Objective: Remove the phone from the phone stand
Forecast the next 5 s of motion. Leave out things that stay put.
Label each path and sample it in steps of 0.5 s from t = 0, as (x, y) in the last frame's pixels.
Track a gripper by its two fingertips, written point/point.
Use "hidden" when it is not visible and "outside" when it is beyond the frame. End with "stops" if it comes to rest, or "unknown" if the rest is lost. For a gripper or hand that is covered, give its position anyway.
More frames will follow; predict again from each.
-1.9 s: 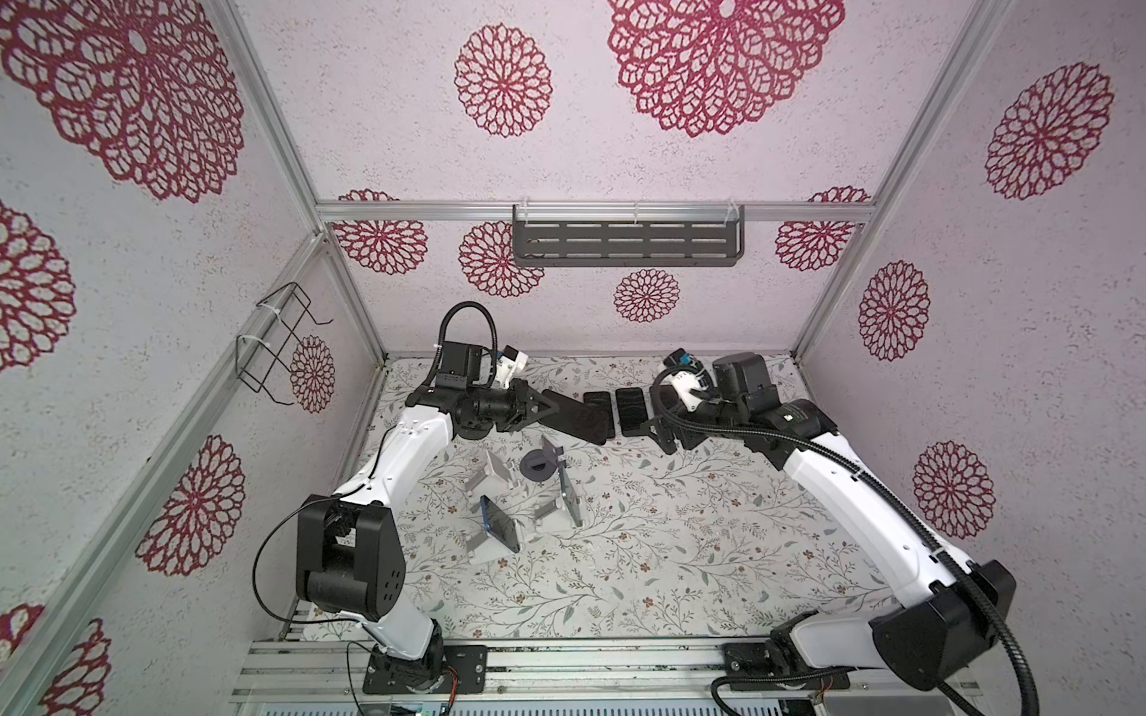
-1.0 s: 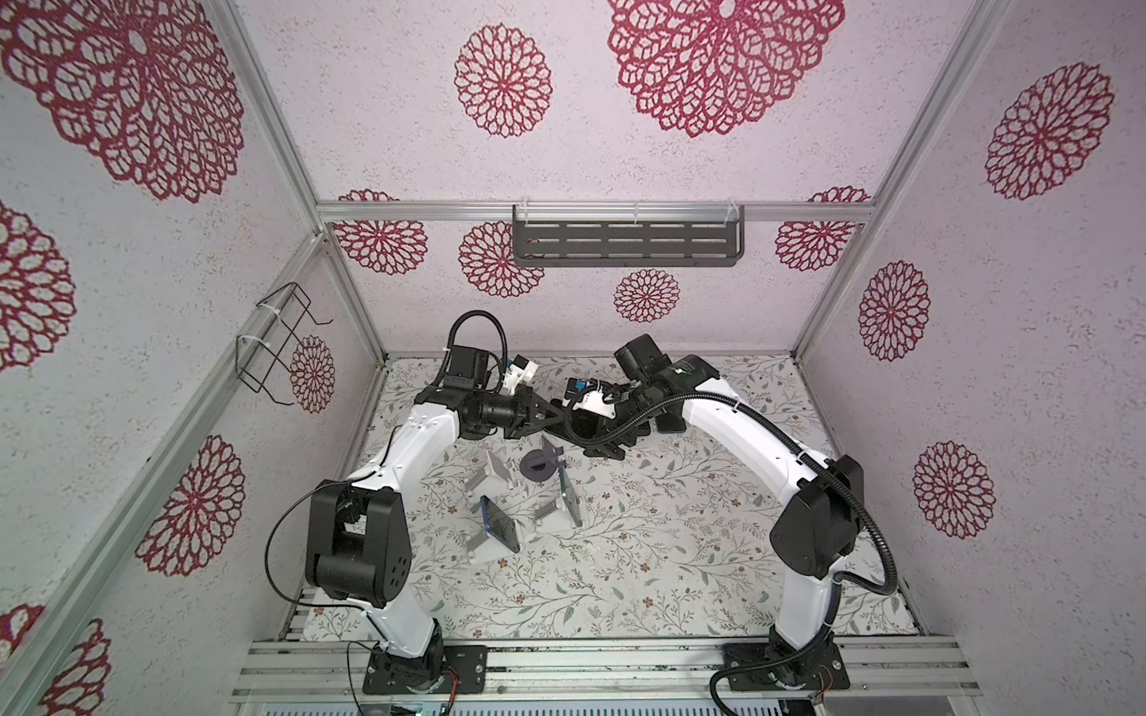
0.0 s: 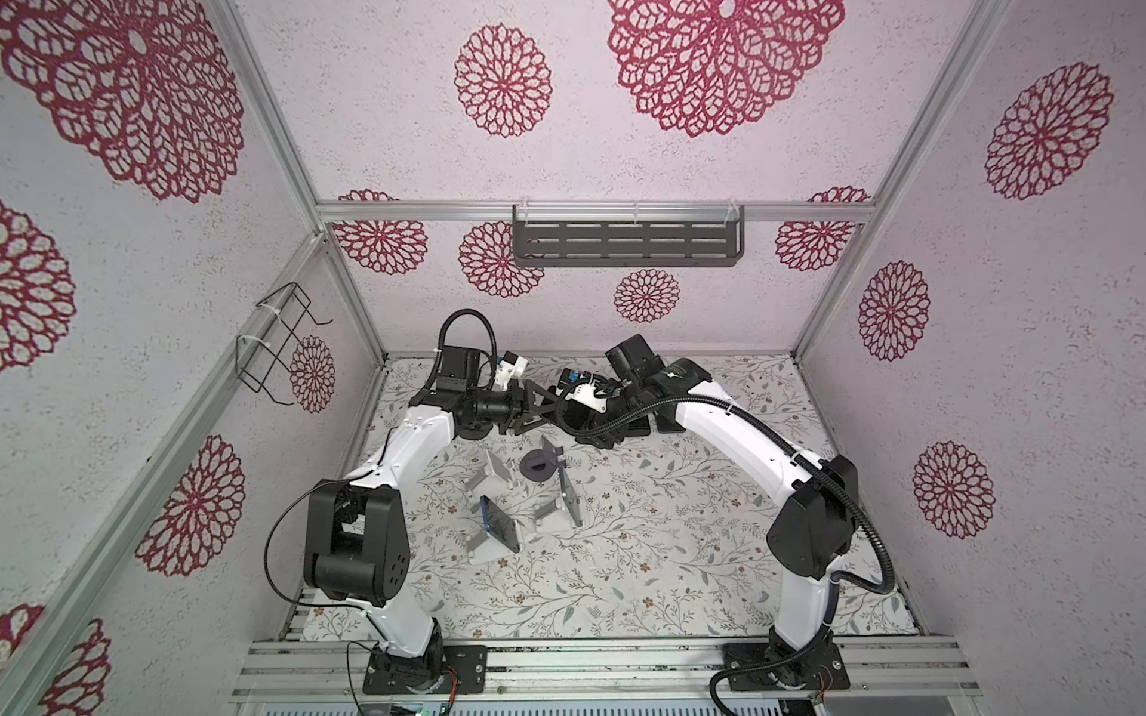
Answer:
black phone: (571, 415) (593, 427) (622, 451) (618, 469) (607, 480) stops
left gripper: (555, 397)/(550, 415) (545, 391)/(534, 411) (530, 387)/(520, 405) (521, 384)/(510, 402) (515, 382)/(502, 399) (511, 379)/(498, 397) (508, 378)/(496, 397) (507, 378)/(494, 397) (537, 407)/(528, 421) (568, 442)/(566, 465) (576, 463)/(563, 484)
right gripper: (566, 413)/(573, 426) (583, 423)/(595, 432) (609, 451)/(633, 451) (603, 470)/(633, 467) (592, 482)/(623, 478) (589, 482)/(625, 478) (587, 483)/(627, 479) (588, 478)/(631, 474) (649, 464)/(664, 481) (681, 468)/(684, 494) (685, 480)/(689, 507)

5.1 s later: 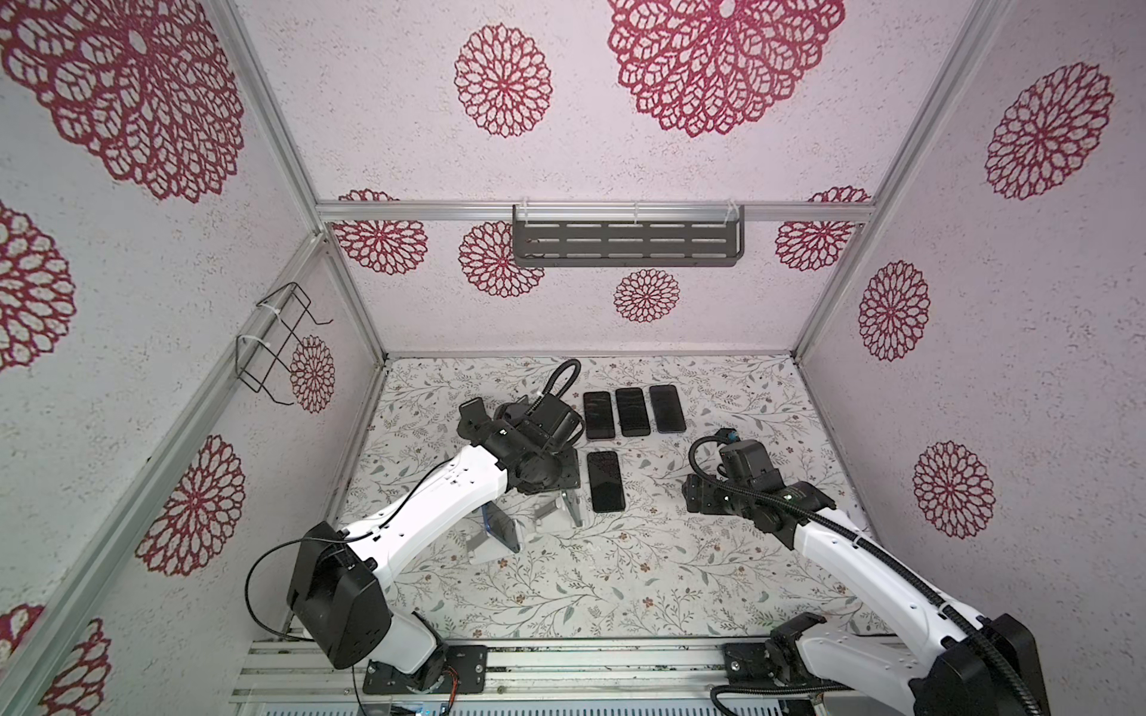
black phone: (569, 496) (570, 496) (571, 497) (571, 481) (541, 423) (550, 436) (564, 449) (564, 448) (563, 446) (591, 450) (640, 457)
left gripper: (577, 467)/(559, 487) (576, 478)/(559, 487) (573, 481)/(564, 484) (572, 465)/(563, 469) (536, 410)/(529, 417) (535, 420)/(530, 429) (546, 431)/(541, 440) (546, 430)/(541, 439) (546, 424)/(538, 437) (537, 415)/(528, 431) (521, 406)/(512, 422)
right gripper: (686, 483)/(689, 510) (687, 487)/(691, 514) (683, 487)/(689, 514) (673, 486)/(682, 513) (642, 477)/(658, 504) (600, 460)/(618, 485) (569, 447)/(584, 469) (559, 444)/(570, 462) (557, 443)/(566, 458) (583, 449)/(599, 457) (627, 461)/(655, 458)

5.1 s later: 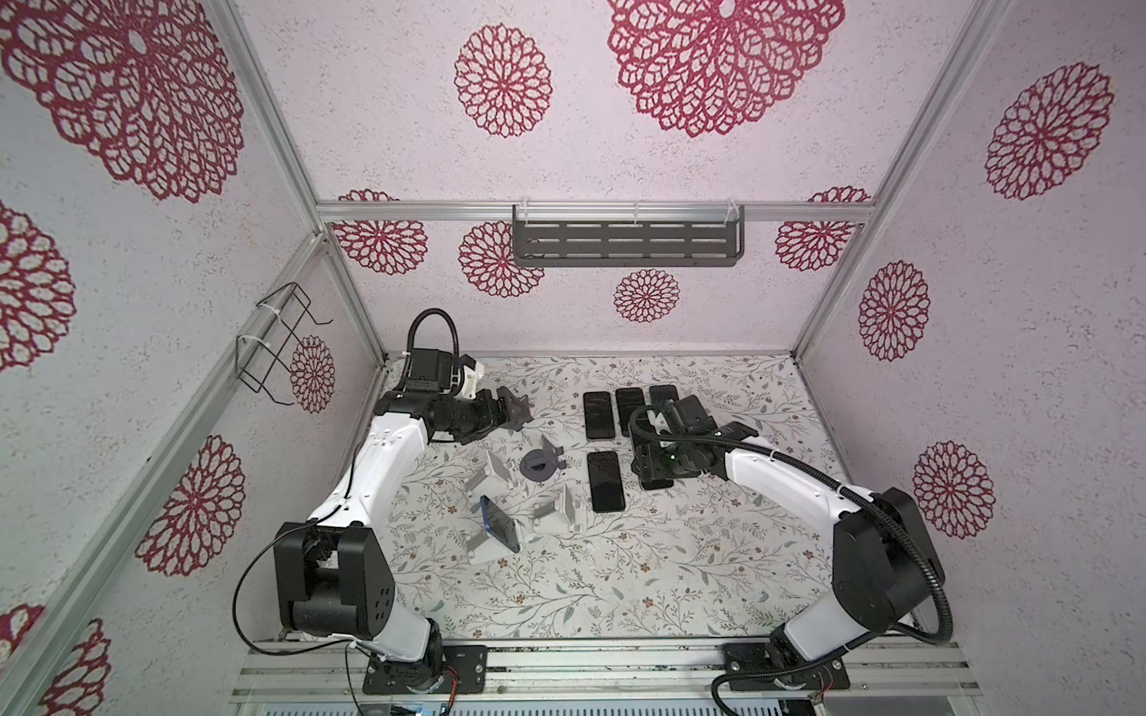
left gripper: (518, 405)/(508, 421) (508, 404)/(501, 421) (507, 403)/(500, 421) (507, 403)/(500, 421) (507, 403)/(500, 421) (506, 403)/(499, 421) (504, 403)/(497, 421) (490, 415)/(491, 438) (477, 453)/(485, 483) (480, 486)/(482, 512) (487, 495)/(484, 513)
right gripper: (636, 464)/(666, 458) (637, 473)/(667, 470) (630, 474)/(660, 471) (628, 474)/(659, 471) (627, 475)/(661, 471) (623, 473)/(664, 468) (635, 450)/(662, 456) (666, 455)/(673, 483) (674, 484)/(683, 514) stops

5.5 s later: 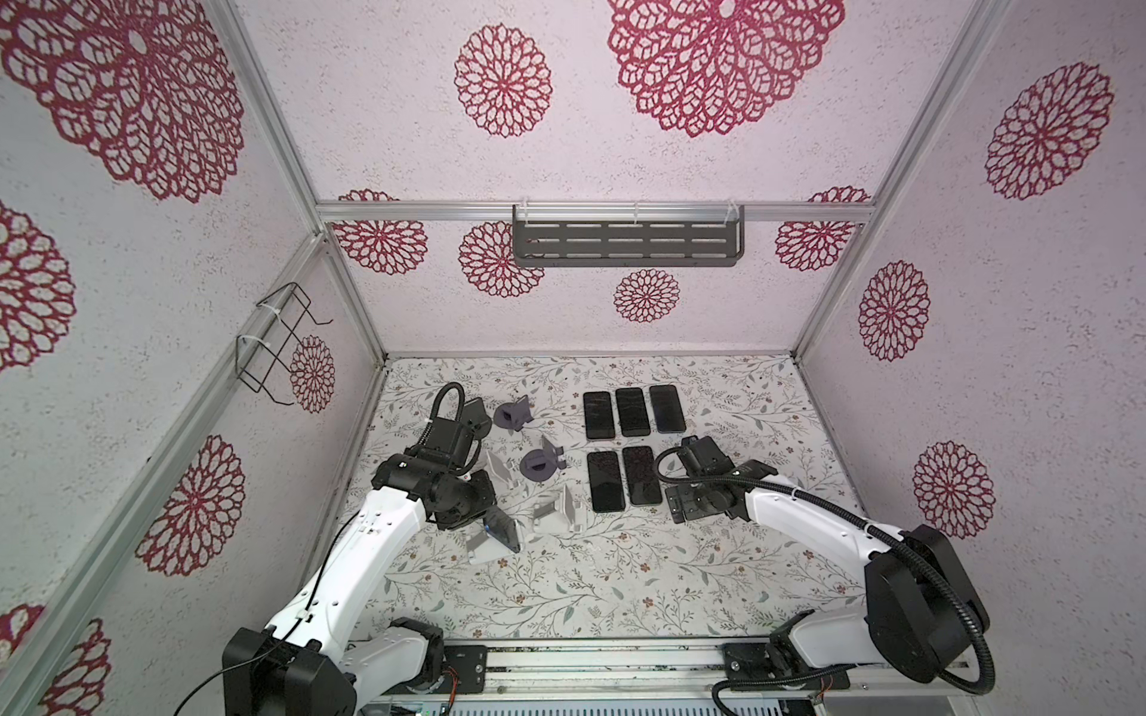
black phone with blue edge: (500, 523) (499, 511) (504, 464) (534, 435) (579, 444) (587, 453) (587, 455) (587, 452) (586, 450) (625, 443) (675, 435)
left gripper: (494, 503)/(485, 514) (493, 492)/(486, 500) (496, 446)/(489, 453) (520, 419)/(514, 426) (556, 426)/(553, 433) (571, 435)/(567, 442) (574, 435)/(571, 442) (573, 432)/(570, 439) (573, 427)/(564, 443) (563, 416)/(549, 438) (552, 405)/(534, 430)
right gripper: (666, 492)/(675, 523) (666, 489)/(675, 520) (669, 481)/(683, 512) (659, 475)/(678, 504) (630, 470)/(651, 497) (594, 457)/(608, 484) (580, 453)/(593, 476) (580, 450)/(590, 464) (580, 448)/(589, 460) (617, 444)/(634, 449) (663, 440)/(689, 435)

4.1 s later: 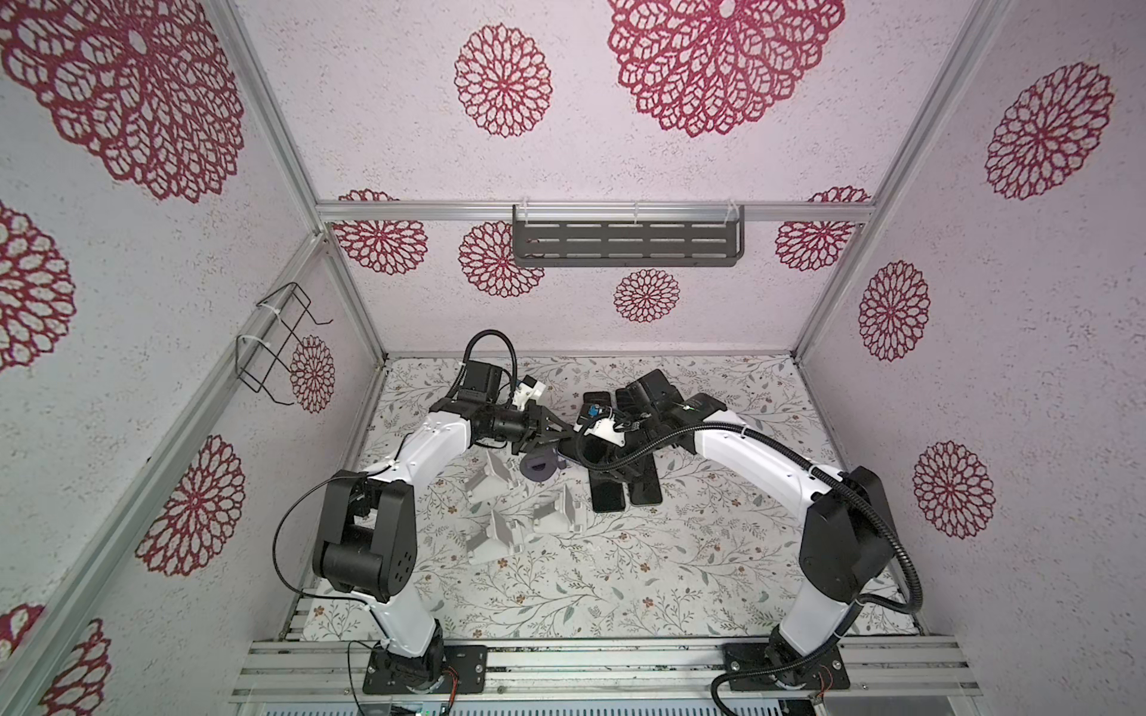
black phone with blue edge: (585, 449) (635, 441) (678, 441) (683, 458) stops
left gripper: (573, 426)/(562, 444) (561, 414)/(546, 436) (552, 405)/(534, 430) (552, 405)/(534, 429) (551, 405)/(533, 428) (549, 404)/(531, 427) (548, 403)/(530, 426) (545, 402)/(528, 425) (541, 397)/(526, 421) (514, 386)/(504, 414) (469, 422)/(473, 449)
right gripper: (580, 447)/(589, 460) (626, 444)/(645, 446) (665, 446)/(693, 440) (669, 462)/(699, 457) (668, 465)/(698, 460) (668, 465)/(698, 460) (668, 465)/(698, 460) (665, 465)/(701, 460) (666, 458)/(705, 453) (693, 442)/(704, 462) (712, 449)/(713, 476)

